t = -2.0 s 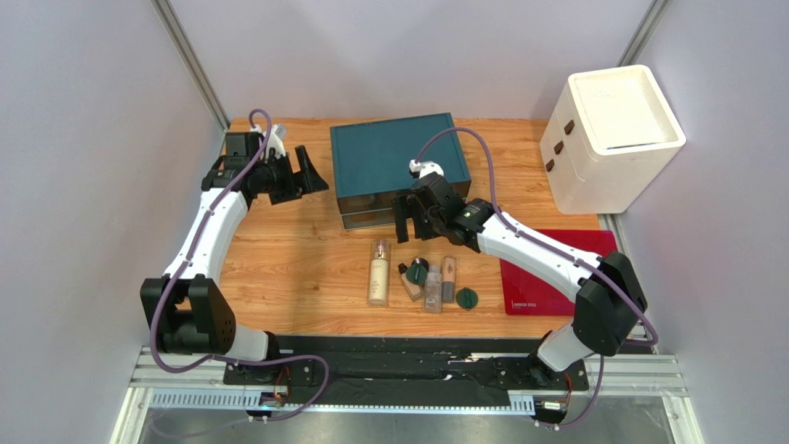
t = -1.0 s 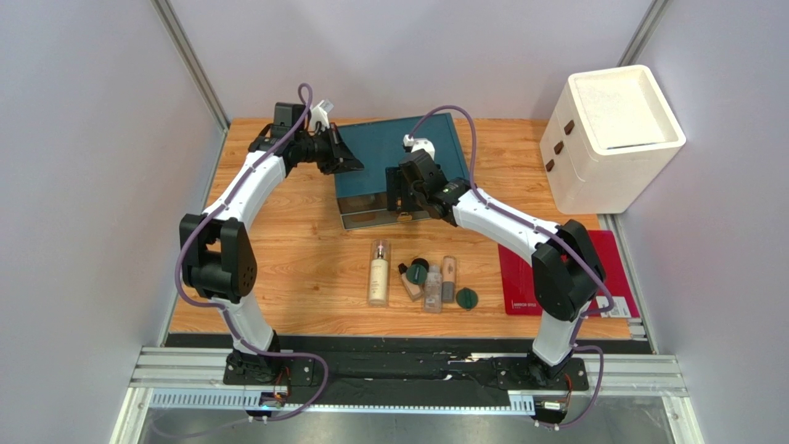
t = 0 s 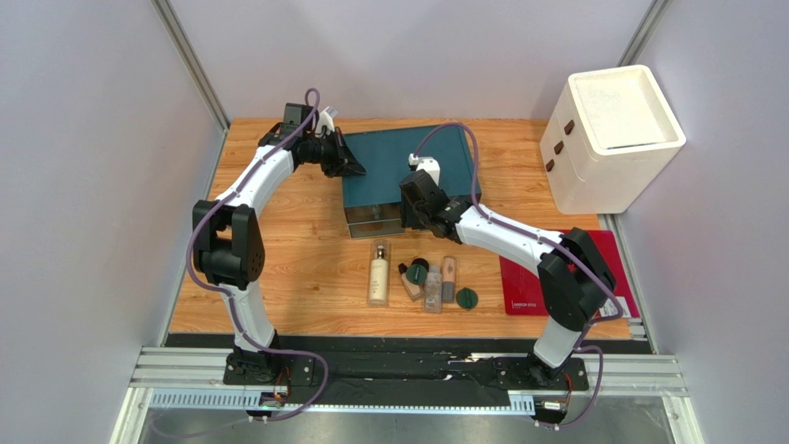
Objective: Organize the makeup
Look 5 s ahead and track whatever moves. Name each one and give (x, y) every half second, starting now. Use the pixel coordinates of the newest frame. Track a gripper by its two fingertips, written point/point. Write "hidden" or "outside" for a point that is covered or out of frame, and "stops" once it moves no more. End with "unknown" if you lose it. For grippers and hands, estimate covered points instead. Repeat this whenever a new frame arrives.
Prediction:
robot's left gripper: (366, 171)/(366, 171) (367, 166)/(367, 166) (366, 164)/(366, 164) (369, 154)/(369, 154) (364, 163)/(364, 163) stops
robot's right gripper: (406, 217)/(418, 216) (412, 234)/(424, 232) (405, 210)/(417, 209) (406, 205)/(418, 204) (406, 207)/(418, 206) (406, 217)/(418, 215) (410, 245)/(422, 242) (398, 261)/(428, 249) (418, 282)/(449, 267) (440, 292)/(472, 288) (441, 289)/(463, 288)

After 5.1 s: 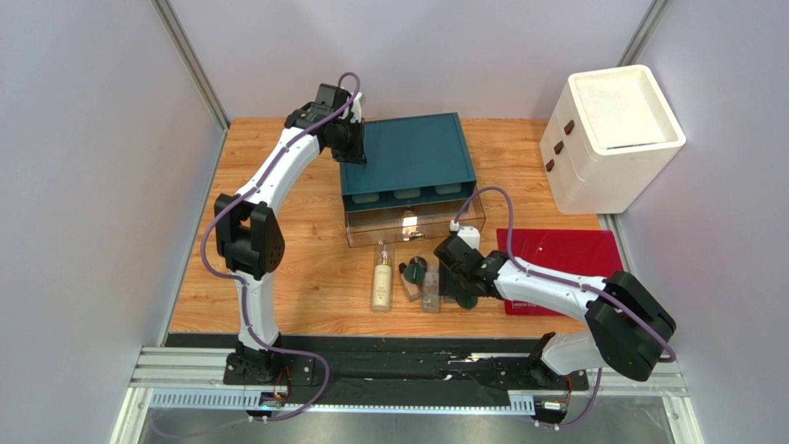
peach tube with grey cap: (449, 279) hidden (466, 250) (449, 236) (416, 208) (402, 203) (404, 219) stops
robot's right gripper: (442, 289)/(460, 289) (450, 289)/(457, 289) (461, 280)/(468, 279) (463, 241)/(471, 239) (423, 205)/(429, 201) (405, 215)/(416, 205) (402, 209)/(424, 194) (425, 179)/(425, 179) (431, 286)/(432, 286) (422, 305)/(441, 301) (421, 302)/(438, 298)

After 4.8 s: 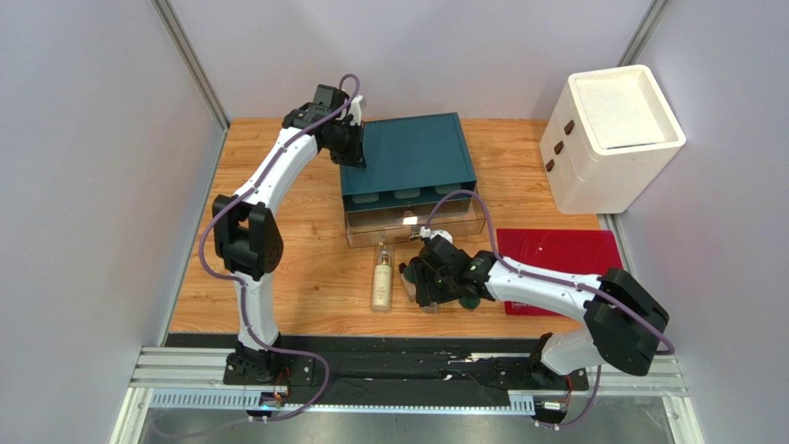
clear plastic bottle: (432, 289) hidden hidden hidden (413, 191) (408, 201) stops
robot's left gripper: (366, 168)/(366, 168) (366, 168)/(366, 168) (367, 169)/(367, 169) (368, 170)/(368, 170) (369, 170)/(369, 170) (370, 170)/(370, 170) (370, 170)/(370, 170) (361, 170)/(361, 170) (340, 238)/(358, 240) (366, 289)/(387, 293) (379, 279)/(400, 283)
robot's right gripper: (418, 301)/(439, 296) (430, 304)/(435, 303) (454, 295)/(465, 291) (456, 215)/(468, 209) (416, 199)/(426, 192) (405, 217)/(426, 200) (414, 182)/(431, 175) (419, 159)/(419, 159) (421, 166)/(421, 166) stops

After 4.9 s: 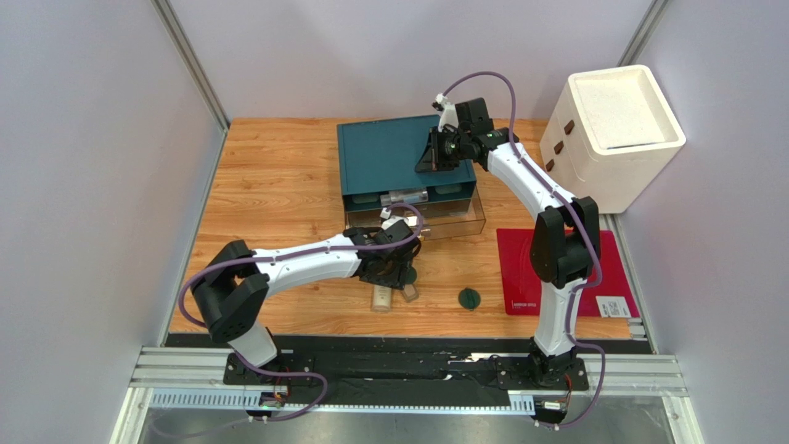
dark green round puff: (406, 274) (416, 271) (420, 270) (420, 270) (431, 270) (439, 270) stops
small black round jar: hidden hidden (408, 255) (408, 255) (437, 249) (475, 240) (488, 237) stops
robot's left gripper: (378, 280)/(399, 285) (372, 279)/(395, 283) (360, 267)/(389, 271) (358, 295)/(391, 301) (382, 302)/(397, 304) (364, 311)/(379, 313) (356, 293)/(371, 300) (366, 260)/(377, 273) (369, 257)/(379, 271) (368, 223)/(380, 235) (373, 221)/(385, 234)

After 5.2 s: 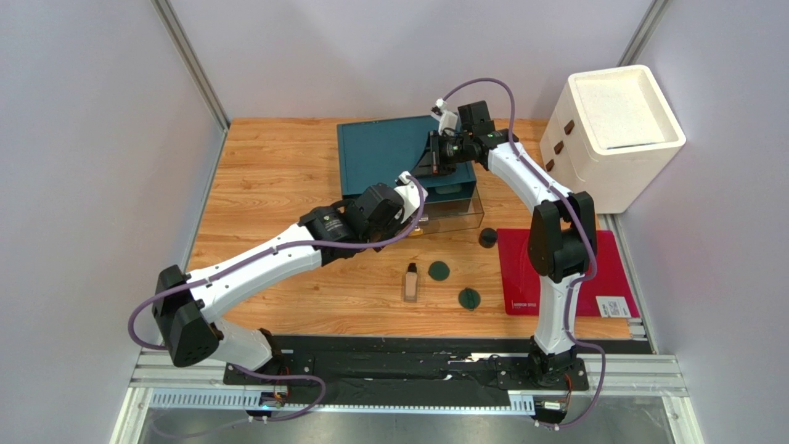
robot's left gripper: (374, 219)/(385, 230) (360, 195)/(387, 214) (371, 233)/(403, 251) (386, 286)/(417, 298) (397, 295)/(427, 304) (406, 296)/(418, 299) (402, 303)/(412, 307) (395, 280)/(404, 287) (407, 228)/(415, 237) (426, 198)/(432, 207) (428, 206)/(434, 216)

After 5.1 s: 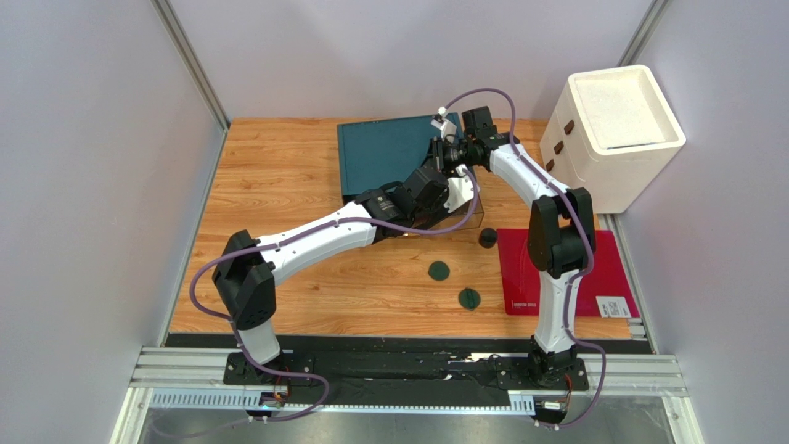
robot's left gripper: (427, 205)/(433, 215) (418, 200)/(429, 215) (415, 197)/(415, 197) (399, 257)/(399, 257) (394, 241)/(394, 241) (387, 229)/(387, 229) (385, 207)/(385, 207) (387, 196)/(387, 196) (386, 178)/(391, 181) (358, 168)/(383, 176) (365, 175)/(387, 180)
robot's right gripper: (414, 185)/(414, 185) (414, 185)/(415, 185) (414, 184)/(415, 185) (415, 185)/(415, 185) (417, 182)/(418, 183) (426, 174)/(428, 175) (438, 163)/(441, 163) (452, 179)/(456, 180) (438, 228)/(459, 223) (407, 248)/(435, 232) (384, 222)/(416, 209)

